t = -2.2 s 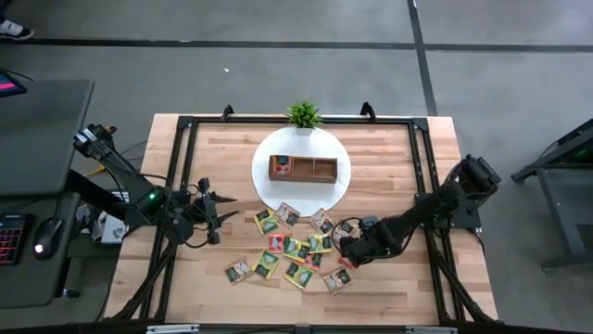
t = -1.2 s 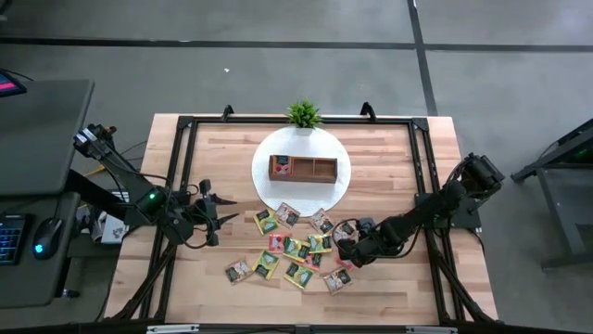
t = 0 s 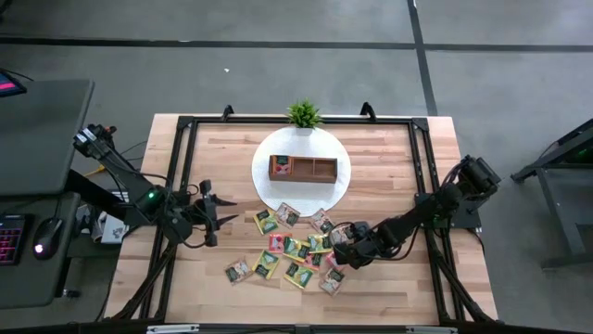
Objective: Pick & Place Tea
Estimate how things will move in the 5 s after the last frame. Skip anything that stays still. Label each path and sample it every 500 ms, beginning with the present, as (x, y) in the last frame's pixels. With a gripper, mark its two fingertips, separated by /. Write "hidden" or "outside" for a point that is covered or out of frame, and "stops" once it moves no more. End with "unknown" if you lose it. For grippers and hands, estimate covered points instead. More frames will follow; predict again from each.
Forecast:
pink tea packet: (337, 261) (333, 262) (336, 242) (326, 224) (314, 205) (306, 193) (306, 192) (306, 192) (306, 192) (305, 189) (297, 175)
robot's left gripper: (237, 205)/(238, 215) (236, 203)/(237, 213) (236, 203)/(237, 213) (243, 196)/(245, 206) (258, 189)/(258, 199) (279, 178)/(277, 195) (300, 179)/(297, 195) (308, 183)/(305, 198) (307, 188)/(307, 189) (307, 187)/(307, 187) (299, 168)/(299, 168)
robot's right gripper: (349, 258)/(349, 258) (346, 256)/(346, 256) (342, 240)/(342, 240) (335, 226)/(335, 226) (324, 203)/(324, 203) (318, 190)/(318, 190) (318, 190)/(318, 190) (318, 189)/(318, 189) (317, 189)/(317, 189) (315, 189)/(318, 184) (342, 186)/(350, 175)

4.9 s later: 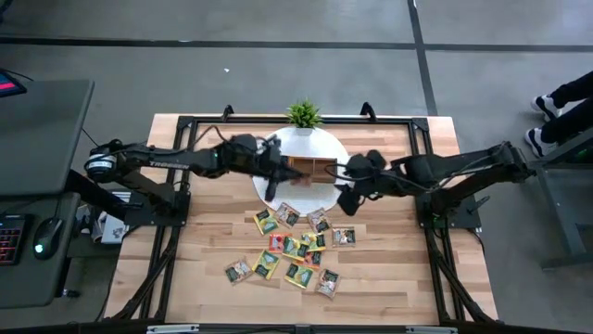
pink tea packet: (300, 180) (287, 163) (283, 161) stops
robot's left gripper: (302, 174)/(302, 174) (289, 149)/(289, 149) (283, 152)/(283, 152) (284, 157)/(284, 157) (283, 154)/(284, 159) (285, 150)/(287, 158) (276, 181)/(276, 181) (273, 215)/(273, 215) (276, 238)/(276, 238) (280, 247)/(280, 247) (279, 250)/(279, 250)
robot's right gripper: (336, 186)/(344, 175) (346, 187)/(356, 176) (346, 186)/(356, 175) (346, 185)/(355, 175) (345, 185)/(355, 175) (344, 188)/(354, 177) (329, 205)/(336, 195) (309, 228)/(317, 224) (306, 244)/(316, 242) (298, 254)/(309, 253) (300, 254)/(311, 254)

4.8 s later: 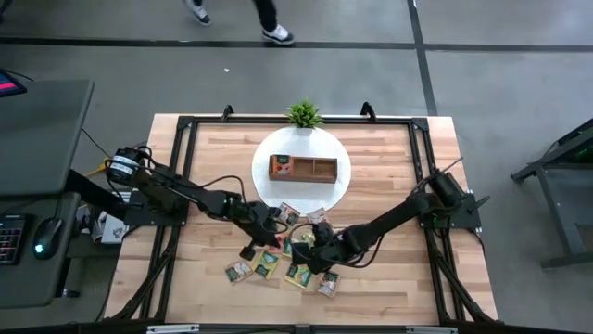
yellow tea packet: (296, 248) (296, 248) (296, 248) (297, 247) (298, 247) (298, 247) (299, 242) (300, 234) (301, 226) (313, 179) (316, 151)
robot's left gripper: (279, 248)/(279, 248) (280, 250)/(280, 250) (283, 254)/(283, 254) (287, 256)/(287, 256) (286, 257)/(286, 257) (286, 257)/(286, 257) (285, 258)/(285, 258) (286, 247)/(286, 247) (275, 201)/(275, 201) (264, 183)/(264, 183) (257, 188)/(257, 188)
robot's right gripper: (298, 255)/(309, 254) (300, 252)/(311, 251) (299, 253)/(311, 253) (297, 250)/(308, 250) (295, 248)/(306, 248) (295, 247)/(303, 247) (300, 249)/(300, 249) (301, 249)/(301, 249) (310, 227)/(310, 227) (331, 174)/(331, 174) (321, 141)/(321, 141)

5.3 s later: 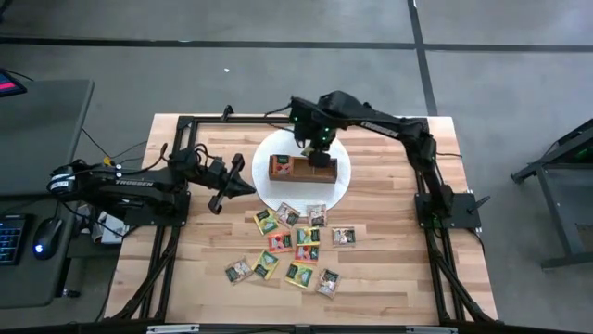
yellow tea packet: (310, 151) hidden hidden hidden hidden (304, 161) (306, 163) (307, 164) hidden (308, 164) (308, 164)
robot's left gripper: (256, 191)/(256, 191) (259, 183)/(259, 183) (259, 179)/(259, 179) (260, 178)/(260, 178) (260, 178)/(260, 178) (260, 178)/(260, 178) (260, 179)/(260, 179) (261, 185)/(261, 185) (254, 203)/(254, 203) (249, 208)/(249, 208) (243, 209)/(242, 211)
robot's right gripper: (318, 146)/(318, 146) (306, 143)/(306, 143) (308, 154)/(308, 154) (306, 155)/(306, 155) (306, 155)/(306, 155) (310, 158)/(310, 158) (310, 163)/(310, 156) (302, 161)/(304, 152) (288, 187)/(289, 185) (270, 218)/(270, 218) (272, 222)/(272, 222)

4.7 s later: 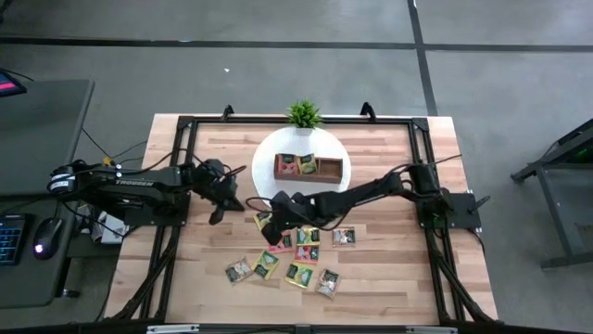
robot's left gripper: (244, 211)/(244, 211) (243, 207)/(242, 211) (245, 204)/(244, 211) (246, 204)/(245, 211) (248, 203)/(247, 210) (248, 210)/(247, 217) (249, 213)/(248, 220) (253, 209)/(253, 216) (255, 213)/(255, 220) (259, 217)/(258, 223) (261, 220)/(261, 224)

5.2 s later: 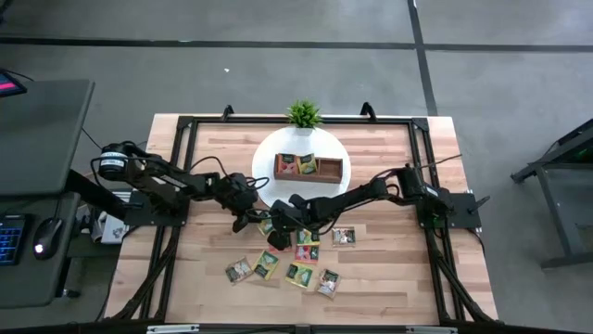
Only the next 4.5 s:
yellow tea packet: (268, 224) (277, 209) (286, 194) (294, 183) (302, 174) (309, 164) stops
robot's left gripper: (261, 222)/(261, 222) (260, 222)/(260, 222) (277, 200)/(277, 200) (291, 168)/(291, 168) (306, 157)/(306, 157) (304, 159)/(304, 159) (303, 158)/(302, 160) (299, 154)/(297, 160) (282, 168)/(281, 174) (280, 209)/(279, 211)
robot's right gripper: (274, 223)/(274, 223) (273, 201)/(273, 201) (316, 157)/(316, 157) (348, 167)/(348, 167) (358, 177)/(358, 177) (359, 177)/(359, 177) (359, 178)/(359, 178) (359, 180)/(359, 180) (357, 188)/(357, 188) (349, 205)/(349, 205)

